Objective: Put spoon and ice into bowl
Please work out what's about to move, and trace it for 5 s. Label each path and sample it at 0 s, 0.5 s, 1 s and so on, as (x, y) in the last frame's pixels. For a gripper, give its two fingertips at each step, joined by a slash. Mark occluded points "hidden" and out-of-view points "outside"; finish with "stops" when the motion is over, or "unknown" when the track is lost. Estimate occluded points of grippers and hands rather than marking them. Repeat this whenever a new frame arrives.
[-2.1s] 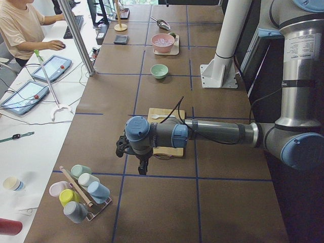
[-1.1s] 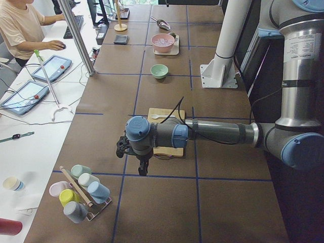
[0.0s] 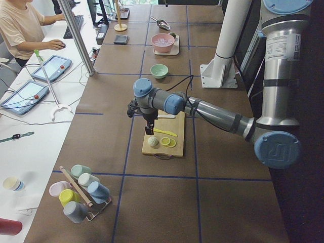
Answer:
white plastic spoon: (163, 117) (163, 117) (163, 117) (163, 117) (163, 117) (162, 115) (161, 111) (160, 105) (160, 91) (167, 71) (165, 71)
robot's left gripper: (153, 133)/(157, 119) (160, 117)/(163, 106) (160, 119)/(163, 109) (161, 122)/(164, 112) (161, 122)/(163, 113) (162, 121)/(163, 115) (162, 117)/(162, 116) (160, 108)/(160, 107) (161, 88)/(161, 86) (166, 72)/(166, 70) (162, 69)/(162, 68)

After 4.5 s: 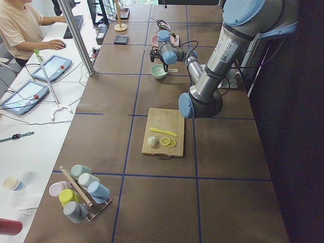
robot's left gripper: (166, 72)/(166, 70) (162, 69)/(162, 68) (161, 71)/(161, 67) (161, 70)/(161, 63) (162, 68)/(162, 61) (164, 77)/(164, 69) (167, 84)/(167, 75) stops
robot's right gripper: (166, 7)/(164, 4) (166, 8)/(164, 4) (166, 8)/(164, 4) (166, 8)/(164, 5) (163, 14)/(162, 11) (160, 23)/(159, 20) (158, 33)/(158, 28) (161, 40)/(160, 34) (162, 42)/(161, 36) (163, 43)/(162, 37) (162, 43)/(162, 39)

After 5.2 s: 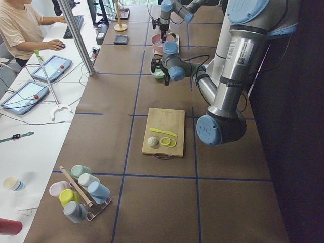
clear ice cube: (163, 42) (164, 42) (164, 42) hidden hidden hidden hidden hidden hidden (158, 74) (158, 74)
robot's left gripper: (166, 85)/(167, 76) (166, 85)/(167, 76) (166, 85)/(167, 76) (166, 85)/(167, 76) (166, 85)/(167, 76) (166, 84)/(167, 75) (168, 85)/(168, 75) (167, 97)/(169, 88) (162, 118)/(166, 108) (157, 148)/(163, 136) (159, 159)/(165, 145)
robot's right gripper: (162, 42)/(162, 40) (162, 41)/(161, 40) (162, 50)/(163, 48) (158, 64)/(159, 63) (156, 67)/(157, 66) (156, 68)/(157, 66) (154, 63)/(157, 59) (155, 35)/(157, 32) (160, 16)/(160, 13) (164, 5)/(162, 1) (167, 3)/outside

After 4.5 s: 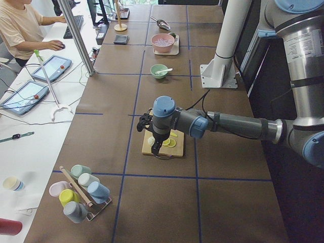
robot's left gripper: (157, 148)/(163, 137) (159, 159)/(165, 145) (157, 160)/(161, 144) (155, 164)/(158, 148) (149, 162)/(151, 145) (148, 160)/(151, 144) (148, 161)/(151, 145) (147, 166)/(151, 149) (148, 167)/(151, 150) stops

